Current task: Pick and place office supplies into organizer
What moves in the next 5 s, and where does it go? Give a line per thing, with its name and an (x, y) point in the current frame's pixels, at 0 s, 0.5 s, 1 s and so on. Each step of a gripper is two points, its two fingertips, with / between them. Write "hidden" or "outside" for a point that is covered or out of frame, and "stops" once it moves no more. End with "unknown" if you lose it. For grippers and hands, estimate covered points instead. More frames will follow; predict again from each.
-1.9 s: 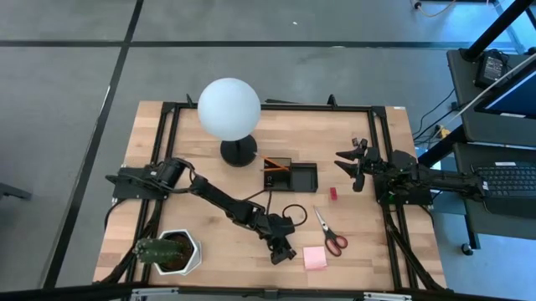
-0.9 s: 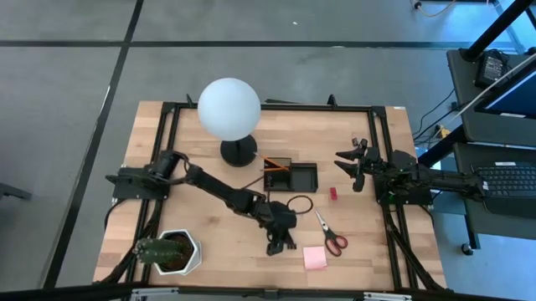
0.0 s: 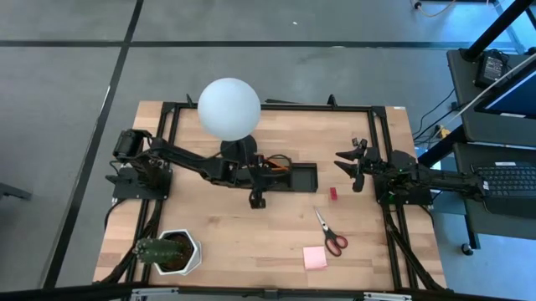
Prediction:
robot's left gripper: (274, 183)/(274, 183) (272, 183)/(272, 183) (270, 188)/(270, 188) (269, 187)/(269, 190) (266, 174)/(266, 179) (248, 171)/(248, 177) (240, 169)/(240, 174) (239, 162)/(240, 168) stops
robot's right gripper: (334, 162)/(336, 154) (334, 162)/(336, 154) (334, 162)/(336, 154) (334, 162)/(336, 154) (334, 162)/(336, 154) (334, 162)/(335, 155) (336, 164)/(339, 161) (332, 180)/(338, 177) (331, 190)/(338, 188) stops

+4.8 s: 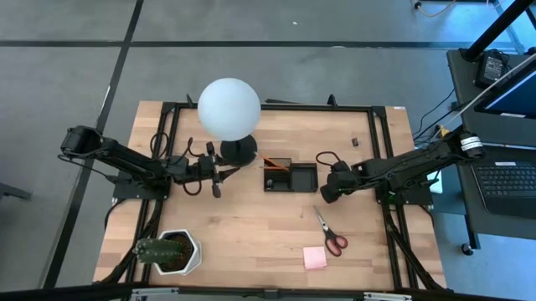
robot's right gripper: (330, 192)/(337, 189) (329, 192)/(338, 188) (329, 192)/(338, 188) (330, 195)/(339, 191) (329, 196)/(338, 193) (329, 199)/(338, 195) (329, 201)/(338, 197) (328, 202)/(333, 199) (327, 202)/(331, 199) (326, 203)/(330, 199) (317, 206)/(319, 203)

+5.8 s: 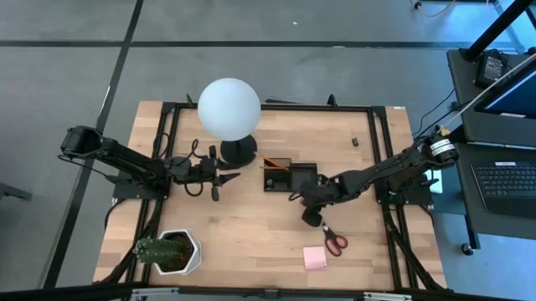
robot's right gripper: (304, 206)/(305, 202) (284, 191)/(285, 187) (281, 189)/(282, 186) (281, 185)/(281, 182) (281, 185)/(282, 182) (281, 185)/(282, 182) (281, 187)/(282, 180) (307, 181)/(309, 176) (336, 147)/(343, 145) (352, 144)/(359, 143) (359, 144)/(366, 143)

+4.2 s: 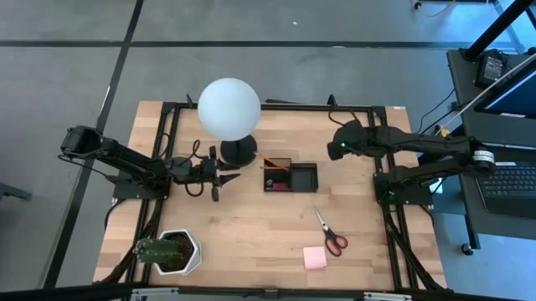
robot's right gripper: (342, 144)/(348, 142) (358, 144)/(365, 144) (357, 143)/(365, 142) (353, 141)/(367, 141) (352, 137)/(366, 137) (350, 142)/(362, 142) (347, 140)/(357, 140) (350, 140)/(354, 140) stops

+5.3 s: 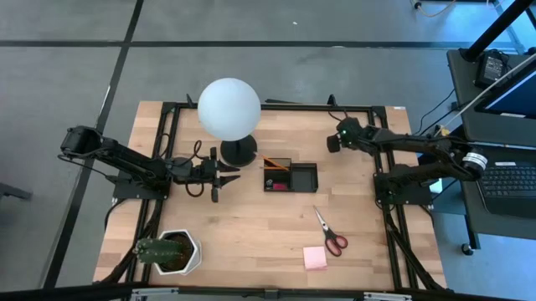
black binder clip: hidden hidden (301, 179) (291, 181) (280, 185) (279, 183) stops
robot's right gripper: (342, 138)/(342, 138) (317, 144)/(317, 144) (298, 167)/(298, 167) (284, 185)/(284, 185) (277, 190)/(277, 190) (277, 183)/(277, 183) (277, 183)/(277, 183) (277, 183)/(277, 182) (276, 185)/(277, 181) (275, 190)/(278, 182) (313, 222)/(317, 215)

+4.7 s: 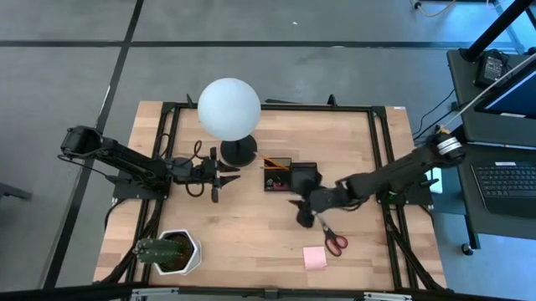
red-handled scissors: (331, 234) (331, 234) (331, 234) (330, 234) (329, 233) (328, 232) (327, 228) (325, 222) (317, 205) (309, 186) (301, 180)
robot's left gripper: (241, 171)/(241, 176) (241, 170)/(241, 176) (241, 170)/(241, 175) (241, 170)/(241, 175) (241, 170)/(241, 175) (240, 167)/(241, 173) (240, 167)/(241, 173) (240, 167)/(241, 173) (240, 167)/(241, 172) (240, 176)/(240, 181) (265, 189)/(265, 195)
robot's right gripper: (288, 201)/(291, 192) (326, 231)/(331, 225) (335, 242)/(340, 236) (335, 246)/(341, 241) (338, 241)/(345, 235) (337, 238)/(342, 231) (338, 236)/(340, 233) (335, 230)/(337, 227) (325, 221)/(327, 217) (307, 190)/(310, 186) (298, 178)/(301, 174)

